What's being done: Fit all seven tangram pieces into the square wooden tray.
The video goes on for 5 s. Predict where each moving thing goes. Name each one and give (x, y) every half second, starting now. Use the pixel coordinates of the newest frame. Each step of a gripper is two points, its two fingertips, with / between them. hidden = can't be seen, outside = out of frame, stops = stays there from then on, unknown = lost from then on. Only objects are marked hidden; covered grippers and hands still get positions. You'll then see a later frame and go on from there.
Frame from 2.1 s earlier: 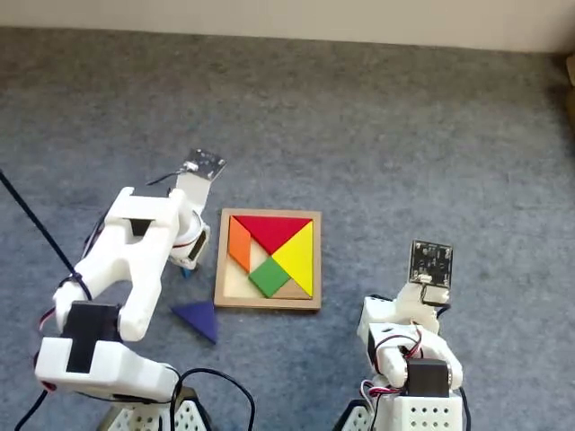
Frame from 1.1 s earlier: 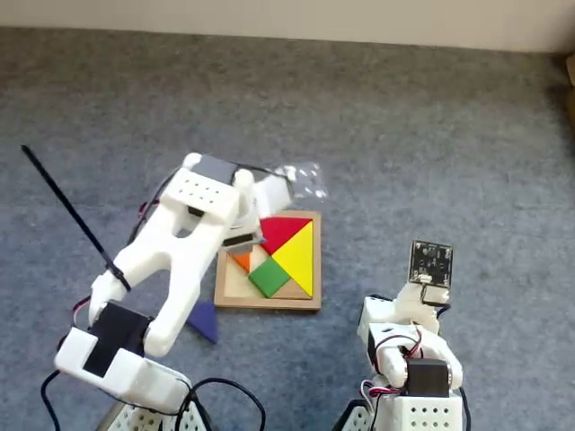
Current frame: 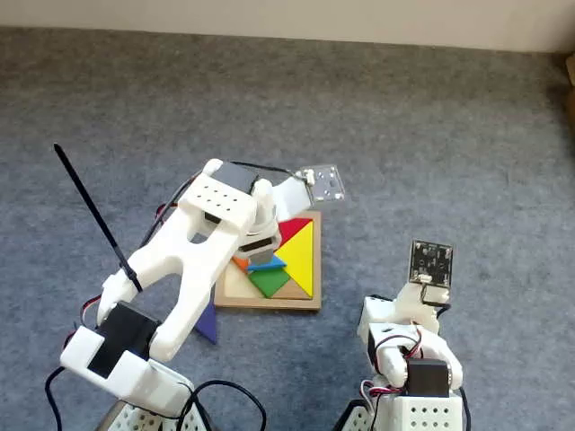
small light blue triangle: (266, 262) (263, 259) (260, 257) (257, 258) (256, 259) (256, 258) (255, 256) (252, 249) (252, 247) (254, 252) (254, 252)
left gripper: (255, 242)/(261, 262) (249, 244)/(258, 263) (243, 246)/(255, 263) (249, 244)/(262, 261) (252, 245)/(267, 261) (250, 248)/(272, 265) (243, 244)/(268, 262) (222, 232)/(248, 248) (203, 227)/(233, 240) (197, 233)/(230, 243) (192, 233)/(228, 243)

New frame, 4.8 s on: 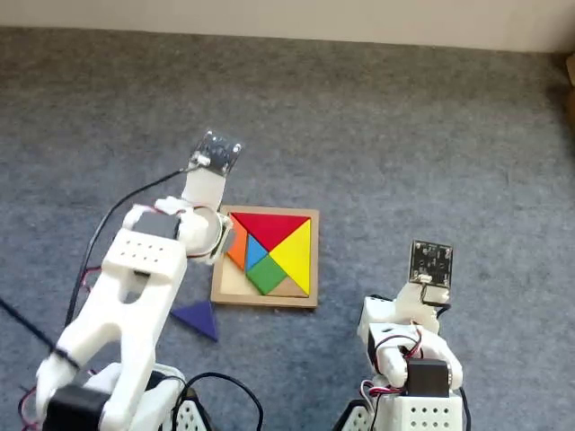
dark purple triangle: (199, 318) (199, 318) (199, 318) (199, 318) (199, 318) (199, 318) (199, 318) (199, 318) (199, 317) (188, 306) (173, 292)
left gripper: (194, 233)/(229, 243) (189, 233)/(227, 242) (180, 239)/(222, 247) (165, 251)/(210, 259) (150, 264)/(198, 272) (149, 280)/(204, 297) (152, 293)/(208, 317) (161, 303)/(210, 331) (168, 311)/(210, 340) (163, 301)/(192, 320) (143, 283)/(174, 296)

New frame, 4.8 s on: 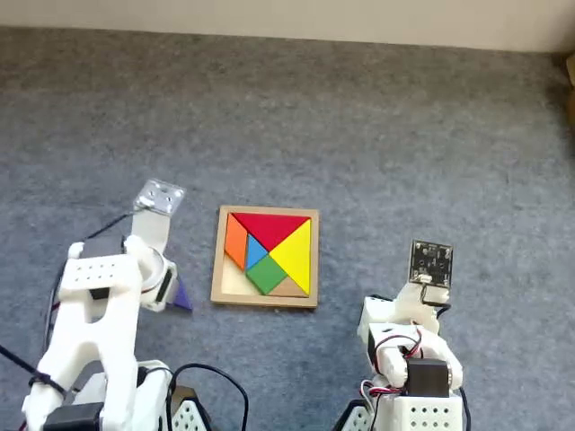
left gripper: (151, 286)/(174, 299) (130, 277)/(172, 292) (140, 289)/(183, 305) (149, 297)/(189, 313) (155, 292)/(180, 300) (152, 281)/(178, 288) (155, 279)/(182, 288) (152, 287)/(190, 301) (147, 297)/(199, 316) (147, 302)/(204, 325) (148, 304)/(205, 327)

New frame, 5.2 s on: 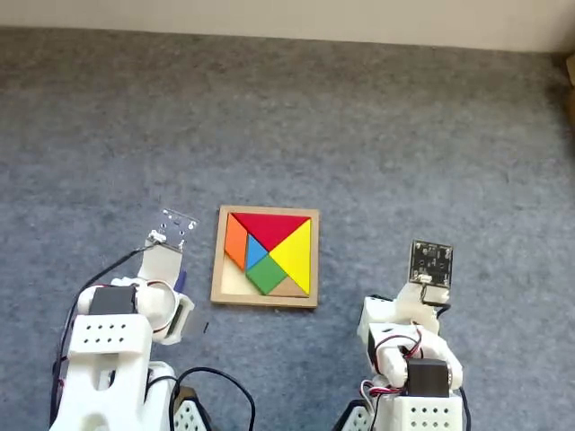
dark purple triangle: (170, 286) (170, 286) (170, 286) (170, 286) (170, 286) (167, 281) (163, 272) (162, 269) (161, 267) hidden hidden
left gripper: (148, 304)/(206, 328) (150, 305)/(208, 328) (149, 301)/(206, 322) (142, 289)/(201, 305) (145, 288)/(202, 288) (143, 286)/(190, 278) (145, 280)/(180, 274) (144, 277)/(178, 273) (144, 275)/(177, 272) (147, 272)/(178, 272) (153, 269)/(182, 273)

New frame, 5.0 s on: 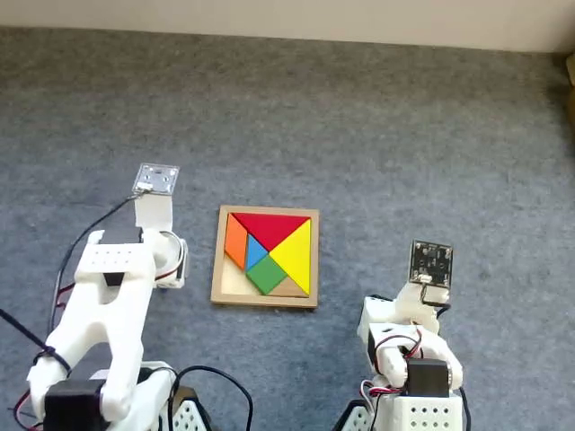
left gripper: (153, 269)/(182, 273) (158, 266)/(189, 271) (159, 265)/(195, 271) (151, 266)/(201, 273) (144, 268)/(207, 275) (121, 271)/(183, 267) (125, 270)/(182, 259) (133, 269)/(182, 256) (138, 264)/(178, 255) (140, 262)/(179, 256) (145, 259)/(182, 257)

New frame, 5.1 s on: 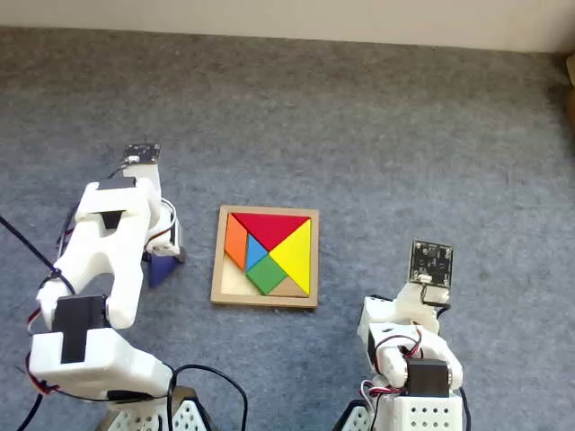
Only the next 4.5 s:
dark purple triangle: (161, 265) (168, 269) (172, 271) (172, 271) (173, 271) (174, 272) (169, 271) hidden hidden hidden
left gripper: (146, 259)/(182, 258) (156, 259)/(189, 263) (161, 260)/(196, 268) (161, 261)/(202, 270) (161, 263)/(207, 272) (164, 265)/(203, 273) (161, 263)/(198, 271) (178, 263)/(203, 279) (202, 262)/(212, 290) (220, 262)/(218, 299)

